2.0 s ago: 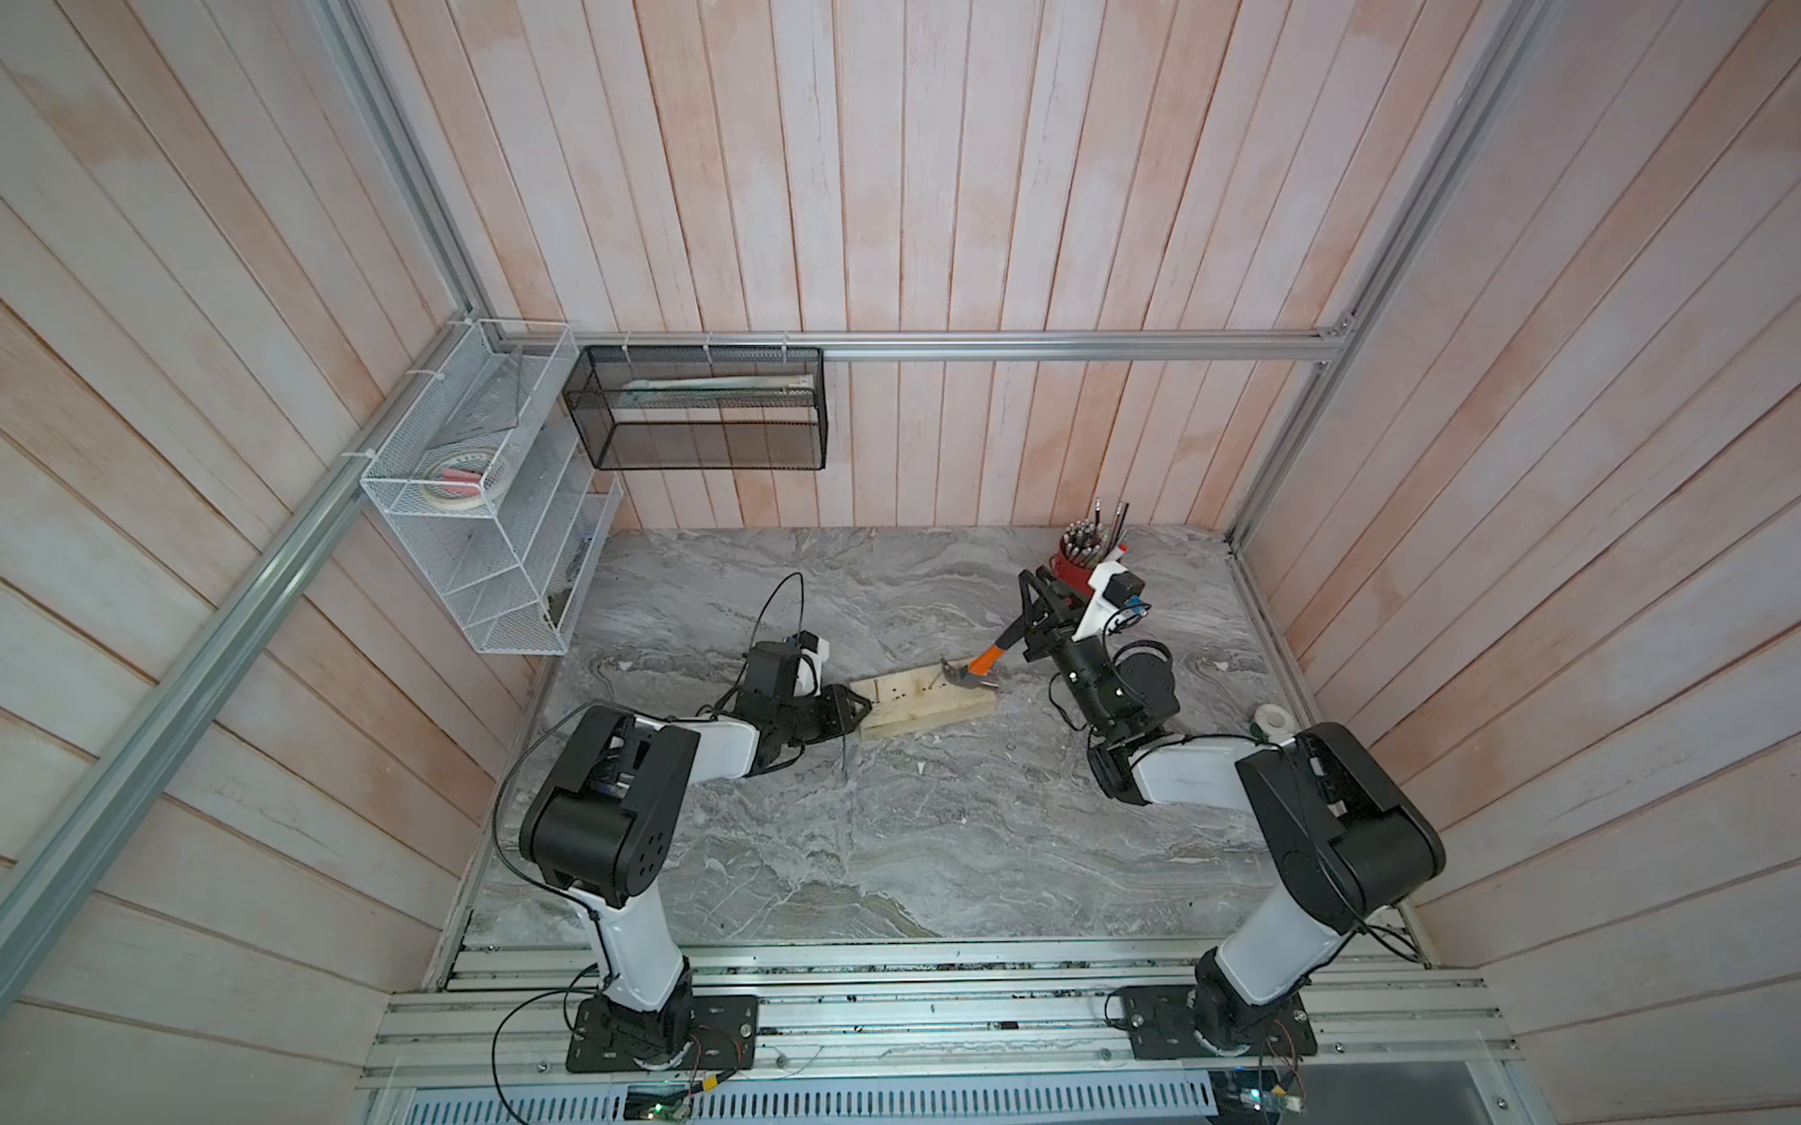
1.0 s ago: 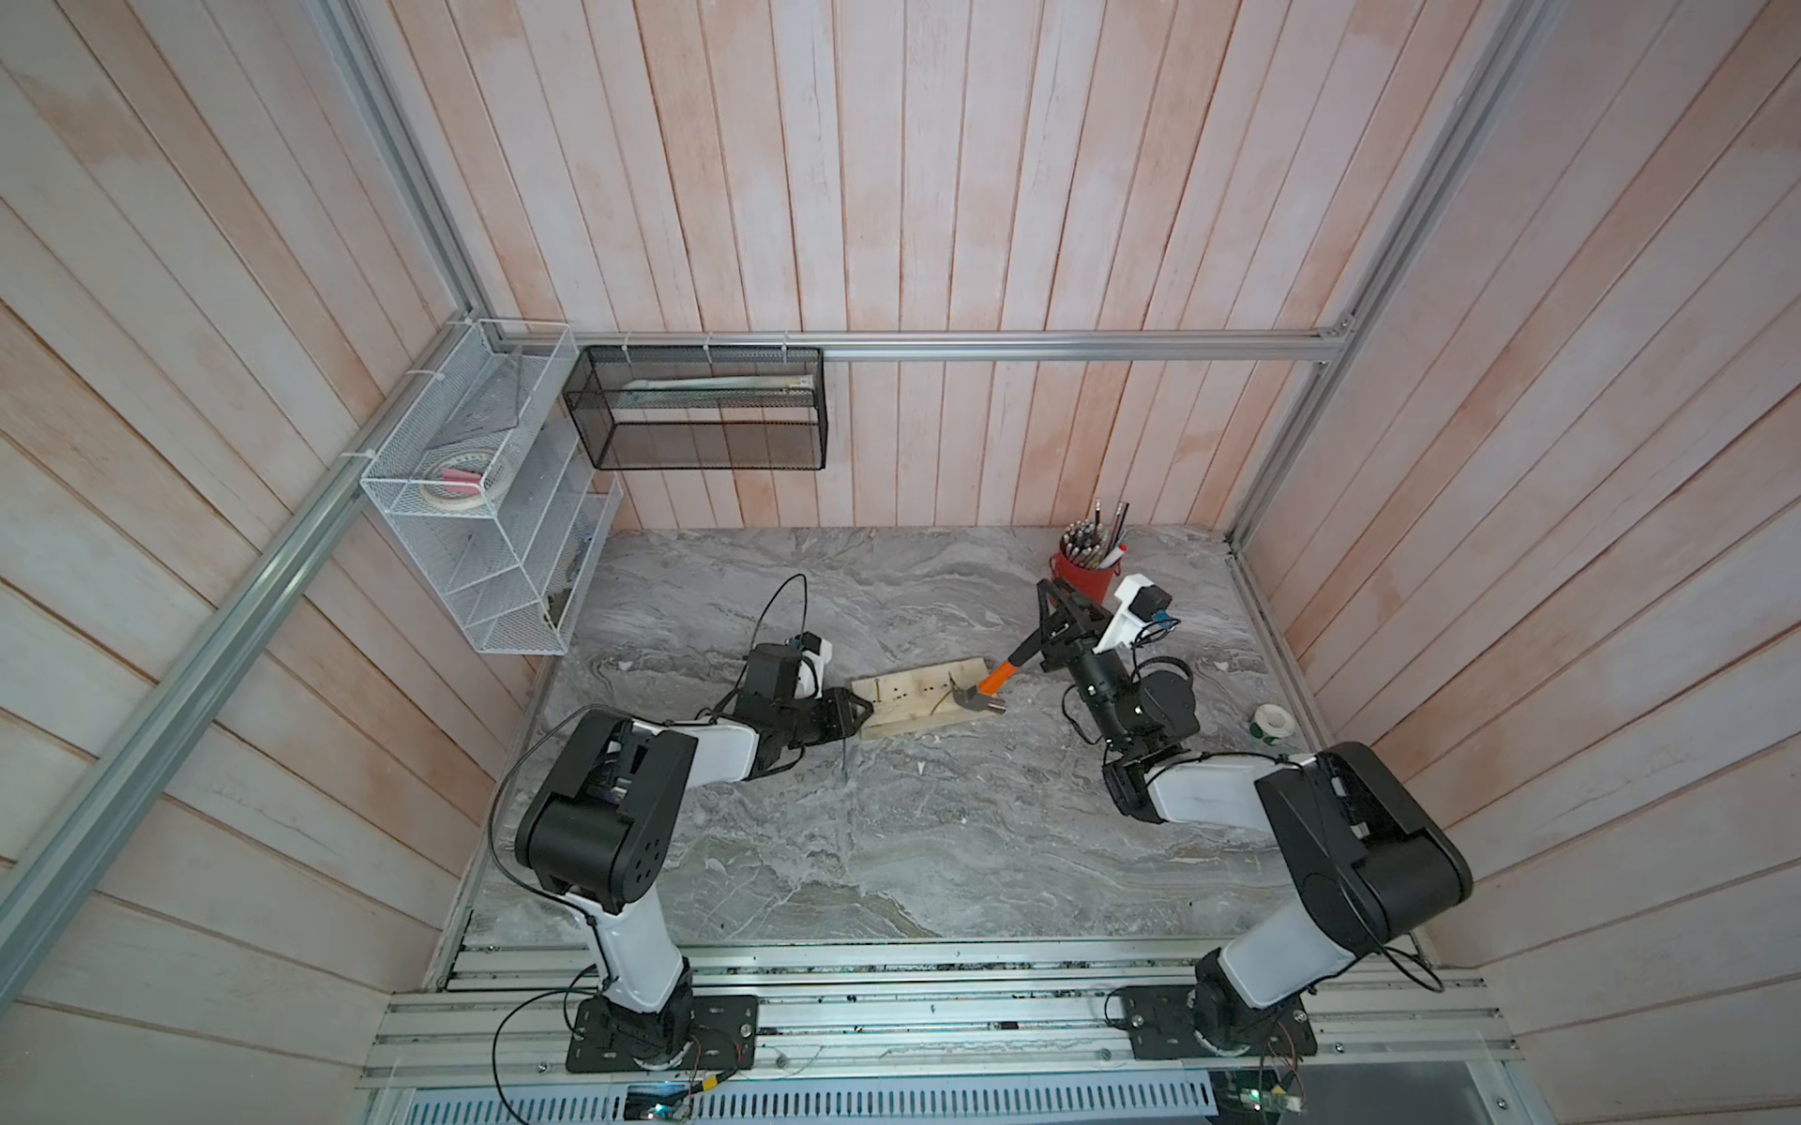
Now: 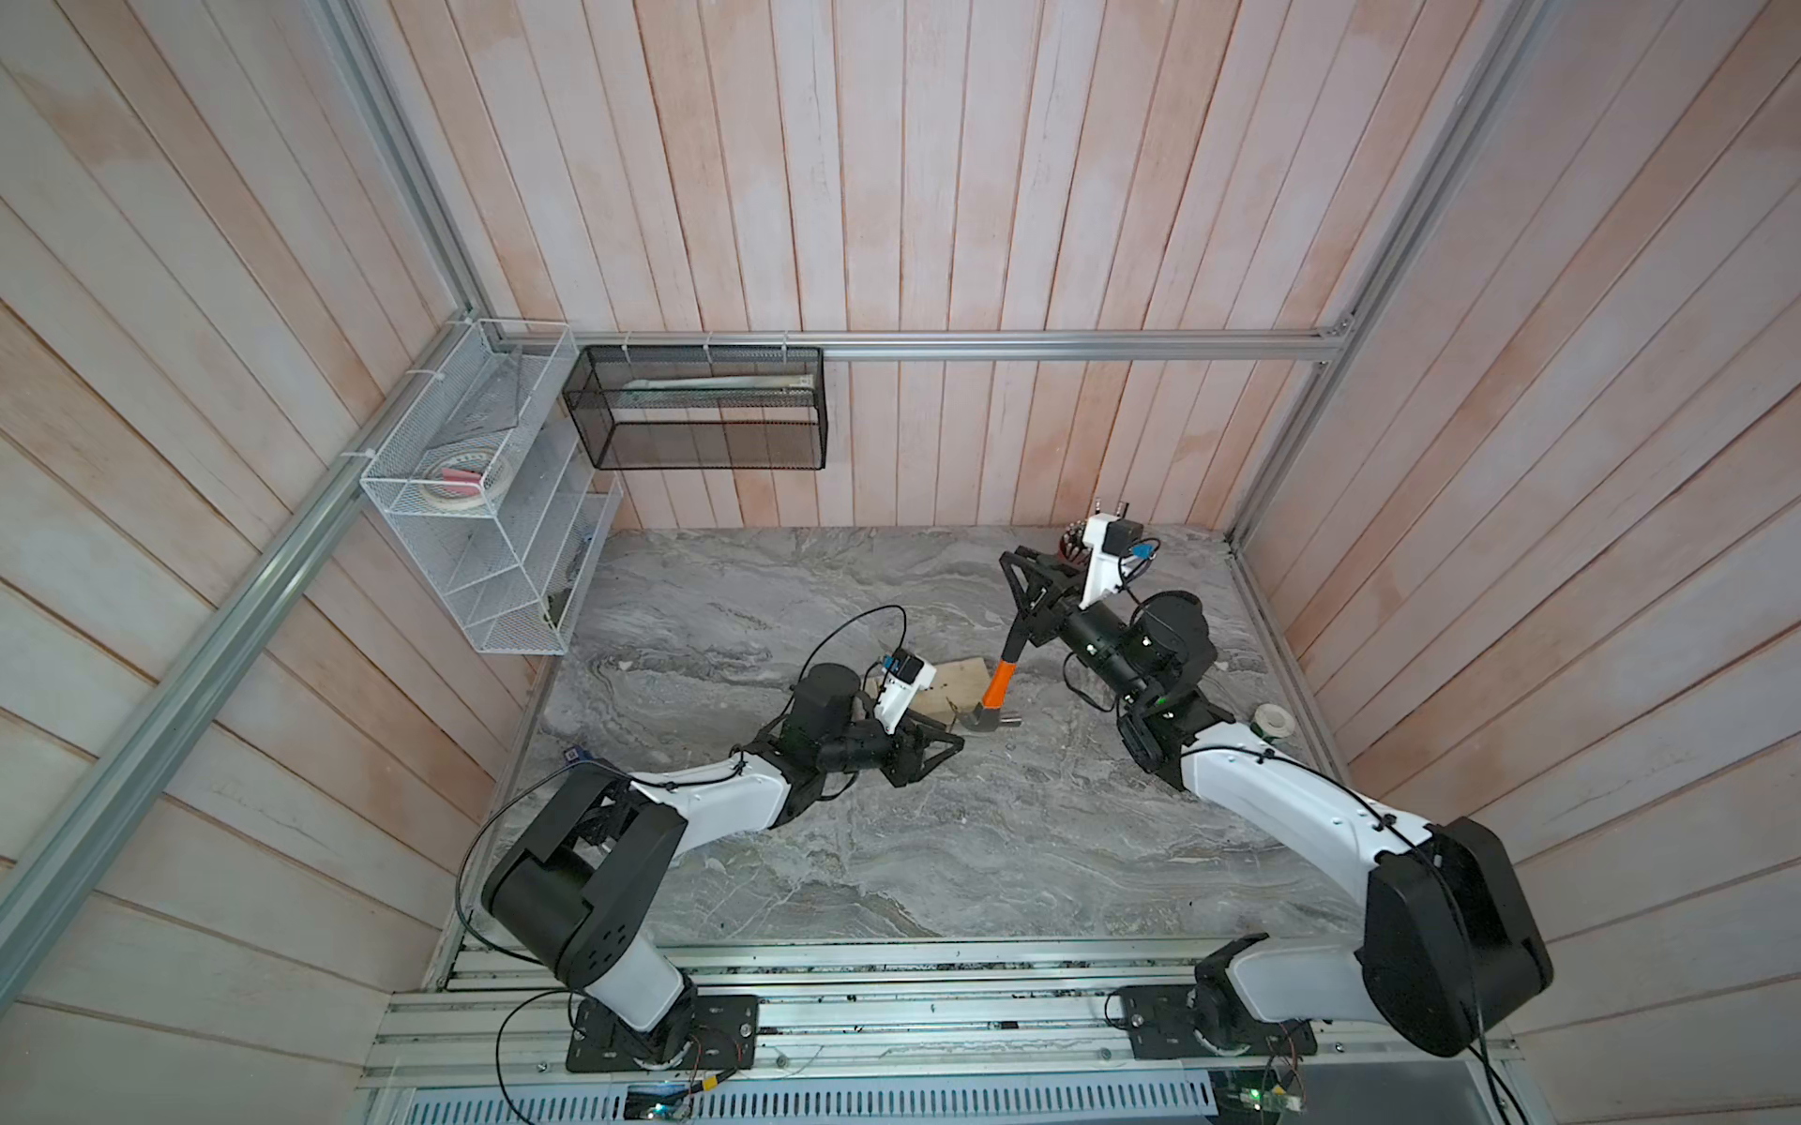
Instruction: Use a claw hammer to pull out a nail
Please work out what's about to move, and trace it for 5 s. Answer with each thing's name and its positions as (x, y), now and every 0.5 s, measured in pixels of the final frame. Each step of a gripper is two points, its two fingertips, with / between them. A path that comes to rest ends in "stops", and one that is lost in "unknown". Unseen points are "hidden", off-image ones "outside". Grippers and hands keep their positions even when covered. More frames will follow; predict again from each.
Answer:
claw hammer with orange and black handle: (1005, 667) (1007, 672) (1011, 677) (977, 672) (933, 661) (916, 654) (907, 652) (901, 651) (908, 650) (918, 650) (932, 650)
thin steel nail: (954, 723) (954, 733) (954, 743) (889, 743) (844, 746) stops
robot's left gripper: (946, 729)/(962, 744) (959, 741)/(960, 742) (955, 750)/(955, 751) (860, 720)/(861, 721) (828, 746)/(829, 746) (826, 741)/(838, 738) (840, 724)/(855, 719) (852, 716)/(867, 712) stops
robot's right gripper: (1004, 555)/(1016, 551) (1004, 559)/(1015, 555) (988, 584)/(999, 575) (956, 586)/(971, 577) (885, 583)/(900, 573) (869, 586)/(883, 575) (859, 586)/(873, 574) (851, 581)/(866, 570) (889, 573)/(904, 566) (913, 572)/(926, 566) (940, 570)/(953, 566)

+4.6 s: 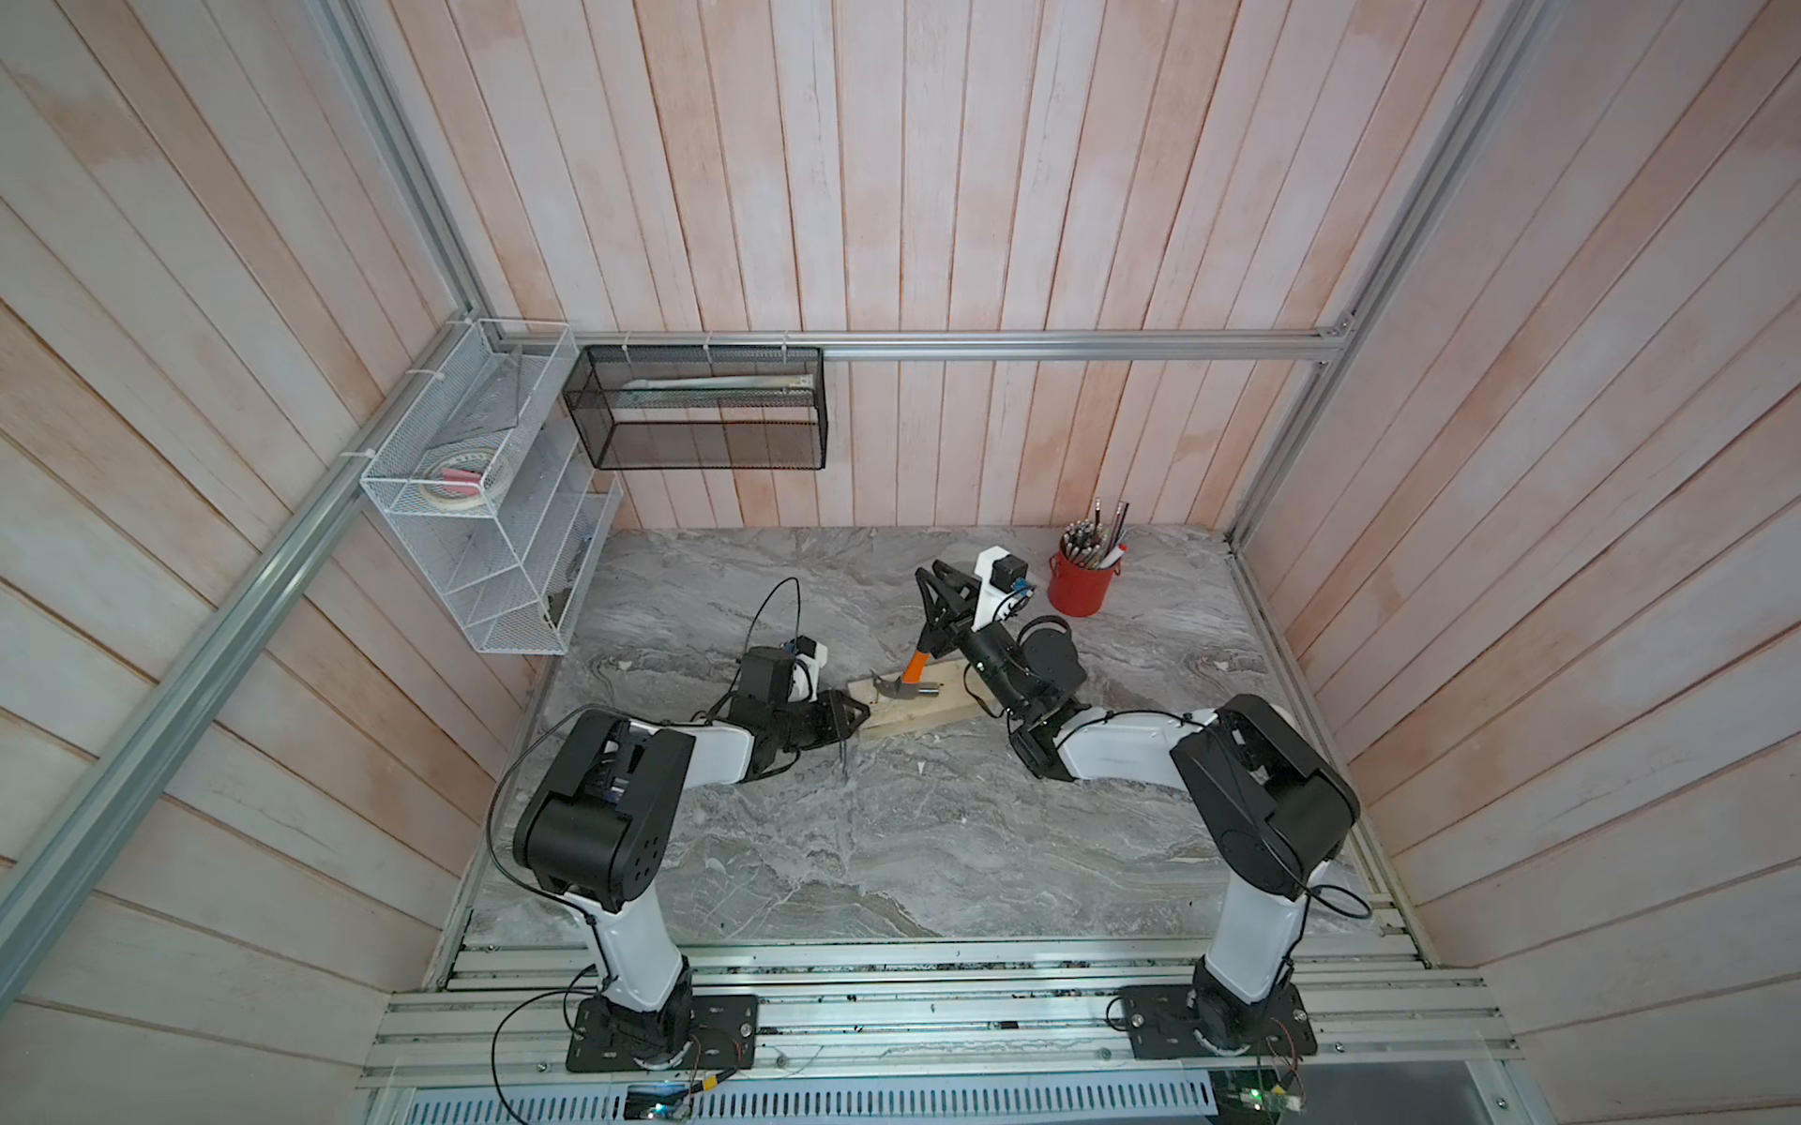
claw hammer with orange and black handle: (920, 650) (935, 650) (948, 655) (957, 658) (962, 650) (965, 660) (965, 663) (968, 669) (975, 676) (973, 685) (967, 694)
thin steel nail: (878, 689) (881, 687) (884, 686) (895, 700) (909, 709) (914, 719) (917, 722) (922, 728) (928, 738) stops
robot's left gripper: (855, 718)/(869, 714) (855, 717)/(869, 713) (855, 716)/(870, 712) (853, 713)/(868, 710) (904, 725)/(921, 735) (907, 734)/(925, 749) (906, 732)/(924, 748) (922, 732)/(924, 734) (928, 742)/(929, 743) (933, 757)/(934, 758) (929, 762)/(930, 763)
robot's right gripper: (917, 572)/(931, 566) (945, 572)/(957, 567) (974, 580)/(986, 577) (974, 570)/(986, 567) (959, 542)/(971, 538) (953, 557)/(966, 553) (955, 557)/(967, 554) (956, 561)/(967, 558) (967, 572)/(978, 567) (959, 594)/(970, 585) (947, 604)/(958, 594)

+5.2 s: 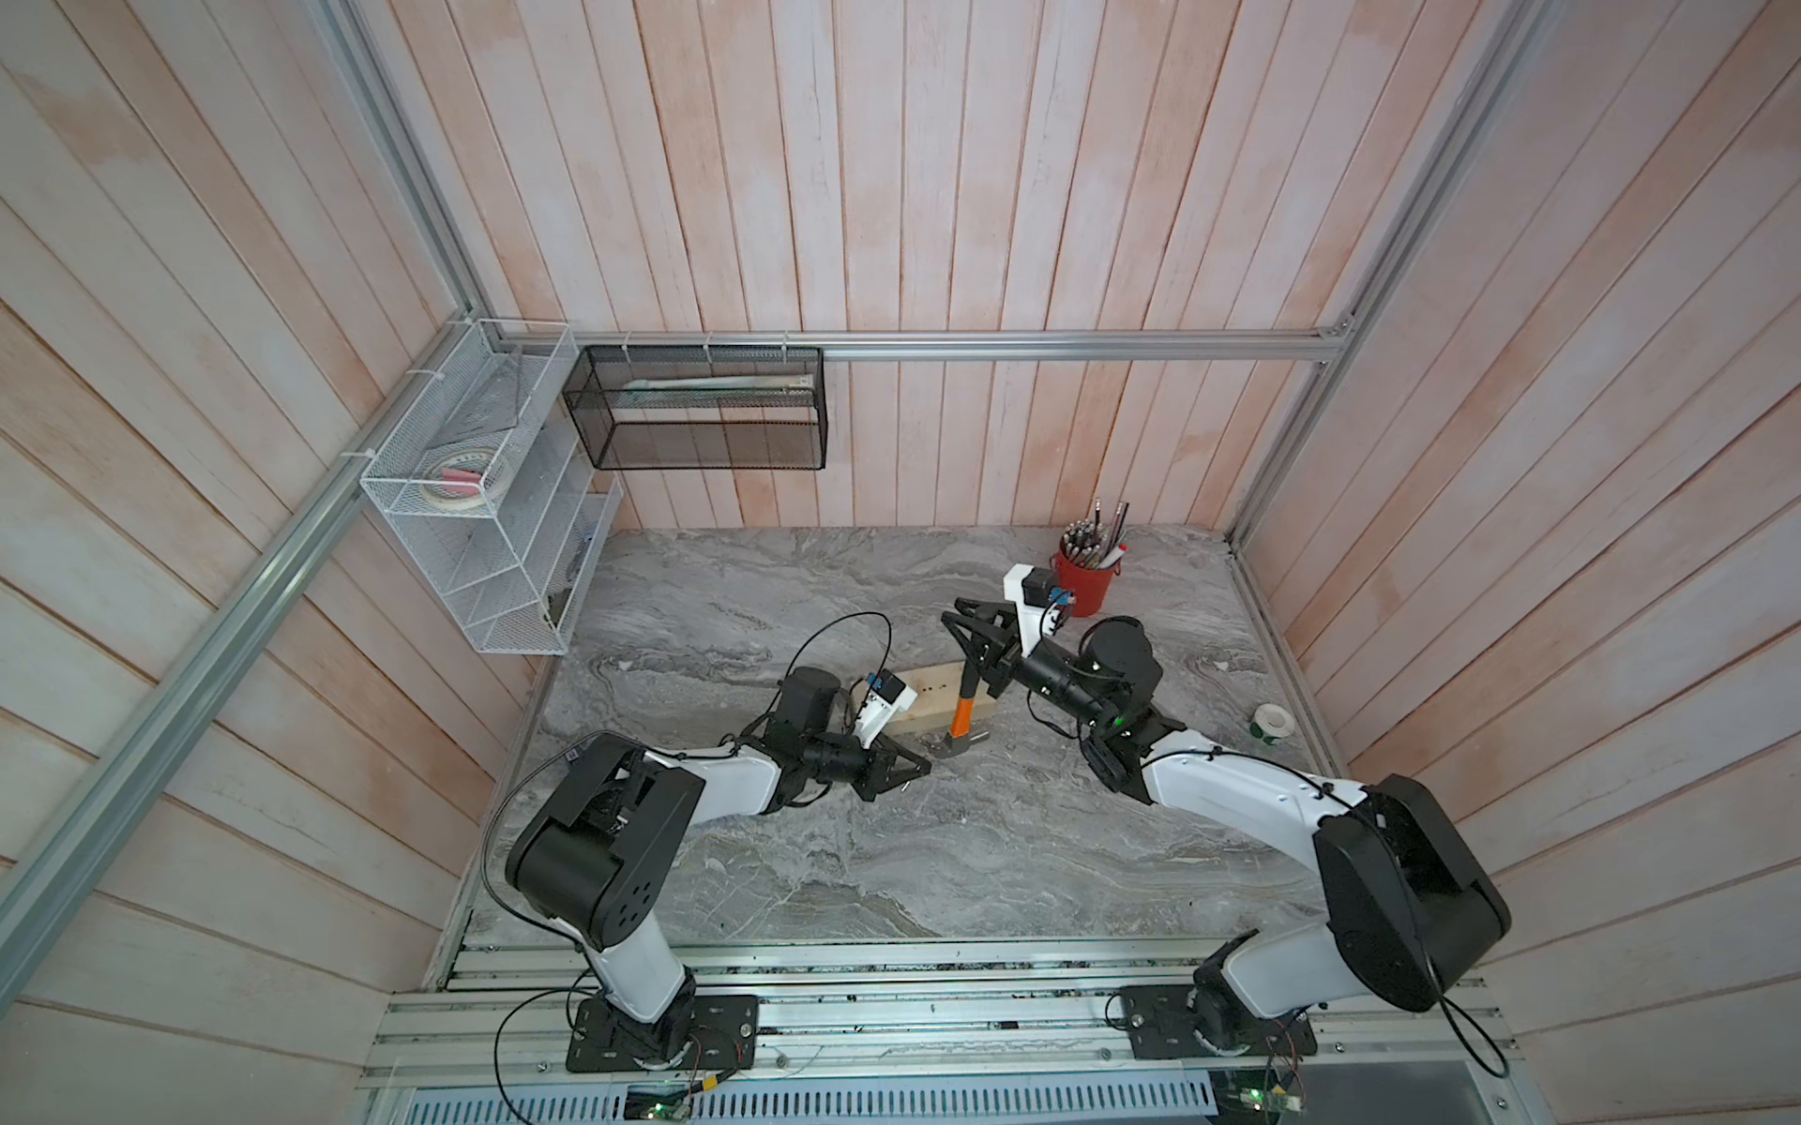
claw hammer with orange and black handle: (965, 697) (957, 709) (954, 712) (975, 707) (996, 703) (1038, 697) (1053, 717) stops
thin steel nail: (929, 754) (923, 759) (920, 759) (885, 745) (850, 731) hidden hidden hidden hidden hidden hidden
robot's left gripper: (928, 767)/(929, 768) (924, 773)/(925, 773) (921, 770)/(922, 770) (927, 756)/(928, 756) (855, 717)/(856, 717) (829, 745)/(831, 744) (819, 741)/(843, 734) (819, 745)/(842, 739) (835, 746)/(861, 738) (847, 740)/(848, 739) (856, 741)/(857, 741)
robot's right gripper: (946, 615)/(957, 604) (934, 637)/(945, 623) (928, 641)/(939, 628) (935, 644)/(948, 631) (980, 626)/(993, 618) (1021, 612)/(1034, 608) (1007, 626)/(1019, 623) stops

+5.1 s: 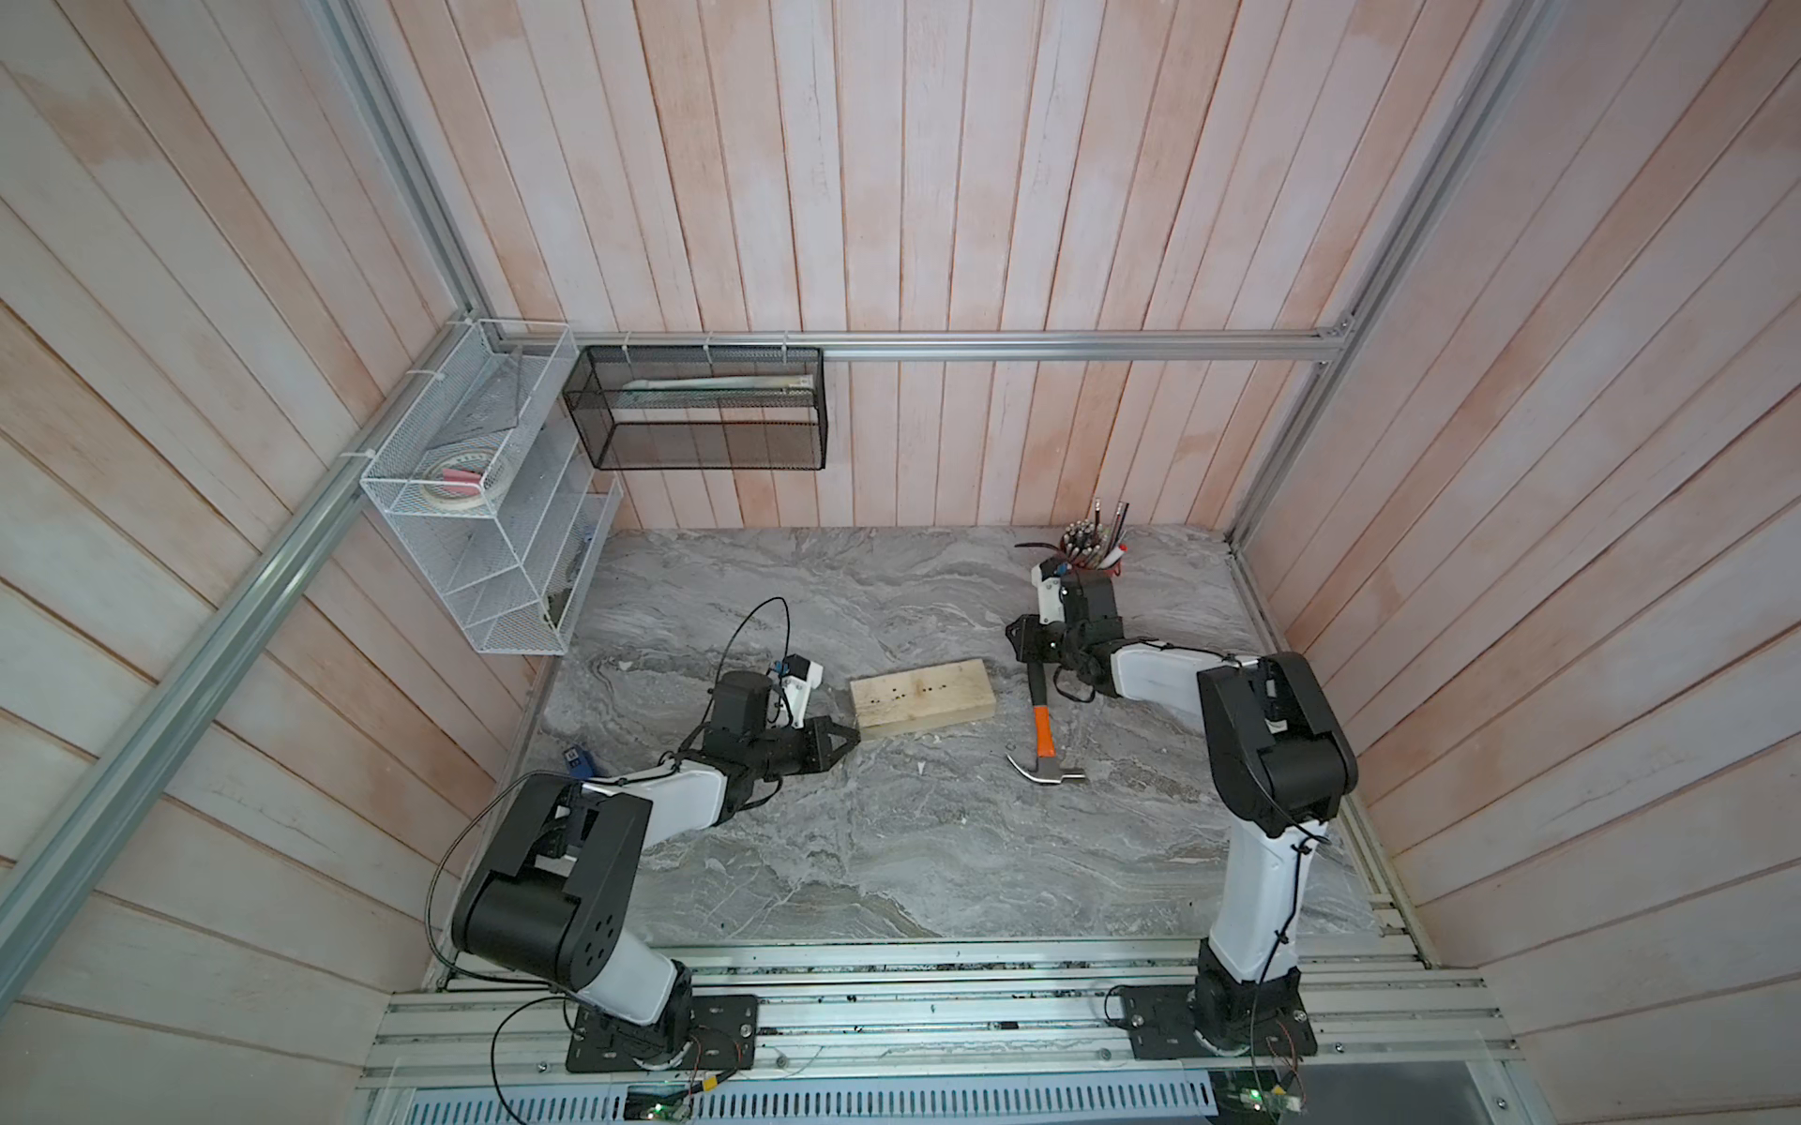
robot's left gripper: (857, 738)/(858, 738) (866, 737)/(867, 737) (870, 730)/(871, 730) (871, 728)/(872, 728) (871, 727)/(872, 727) (866, 724)/(875, 726) (846, 734)/(863, 735) (780, 733)/(800, 727) (773, 745)/(794, 737) (732, 713)/(785, 698) (667, 700)/(735, 689)
robot's right gripper: (1006, 631)/(1020, 632) (1007, 648)/(1028, 647) (901, 665)/(921, 657) (867, 706)/(881, 702) (860, 698)/(865, 696) (859, 699)/(861, 698) (866, 698)/(868, 697) (820, 713)/(822, 712) (812, 720)/(829, 711) (861, 680)/(899, 658) (1151, 683)/(1224, 699)

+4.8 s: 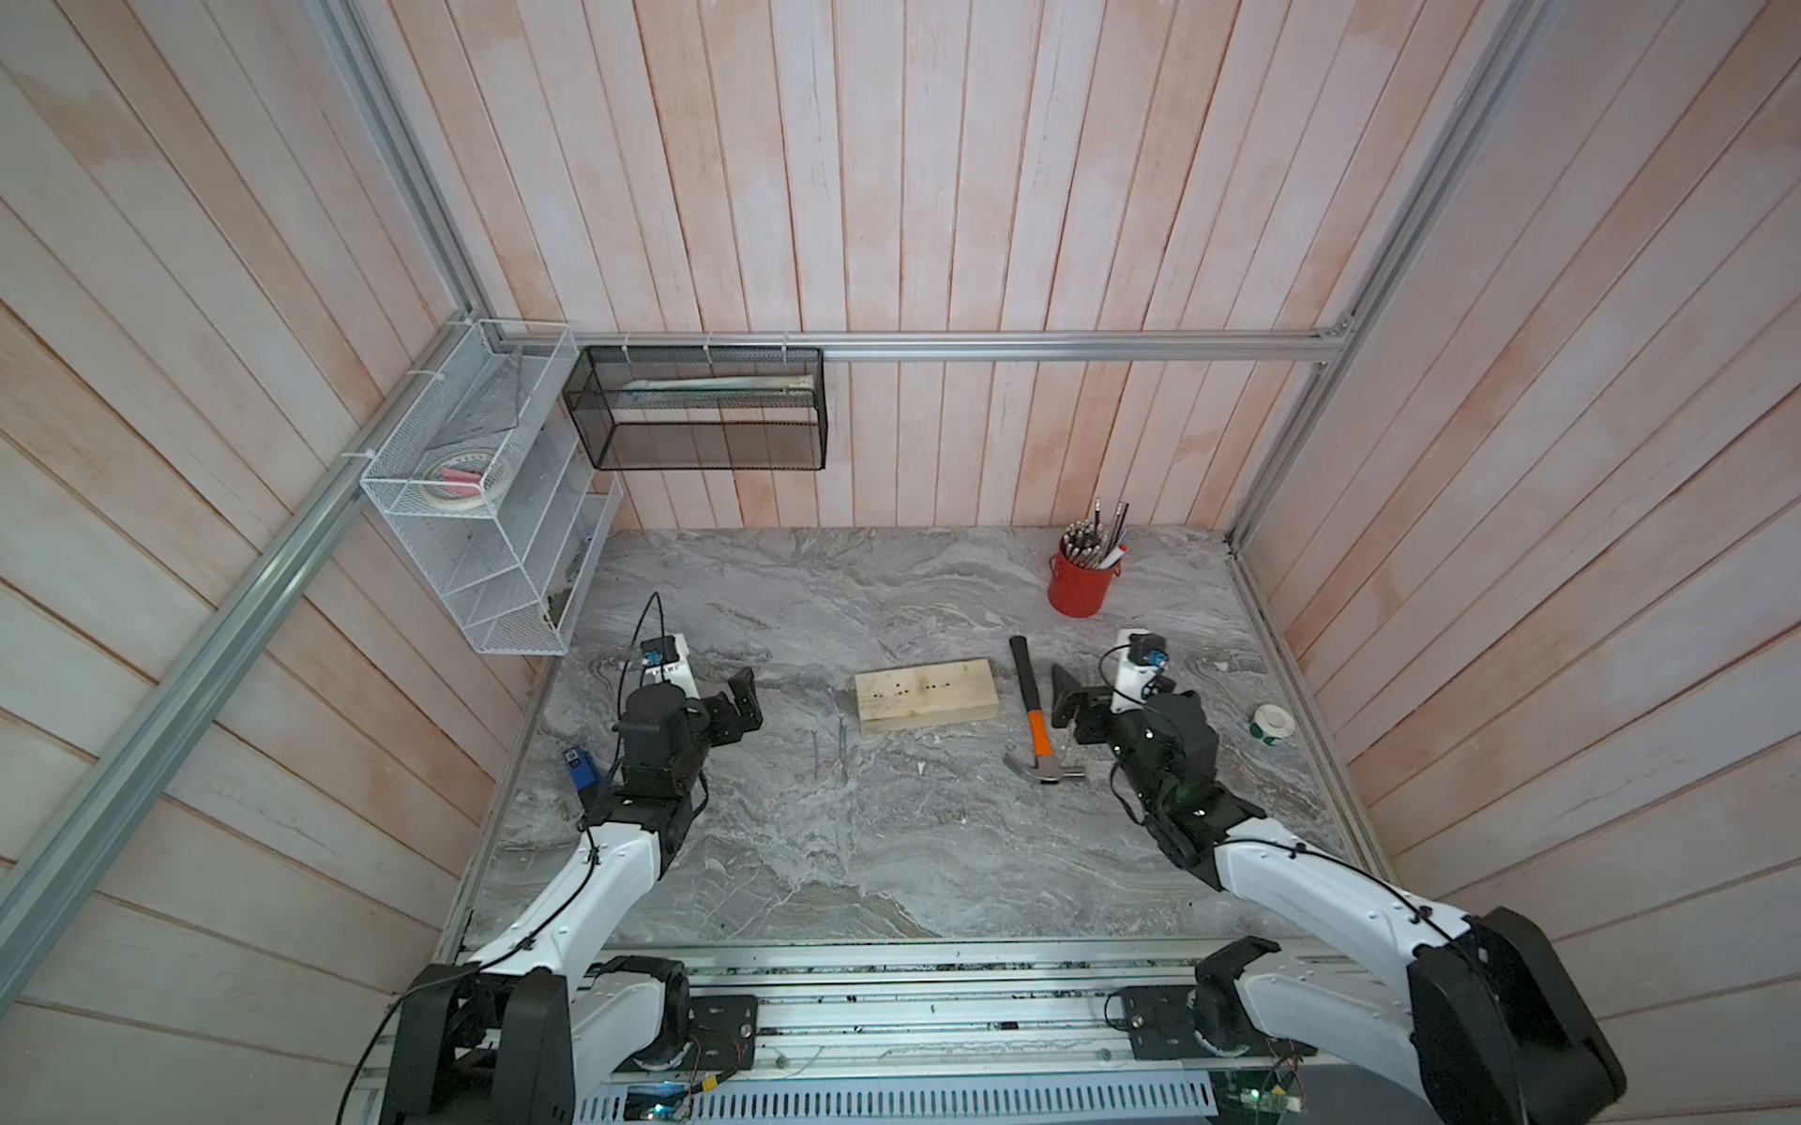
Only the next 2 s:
robot's right gripper: (1054, 667)/(1121, 664) (1178, 705)/(1252, 721) (1170, 682)/(1244, 689) (1201, 675)/(1273, 689) (1142, 692)/(1209, 697)

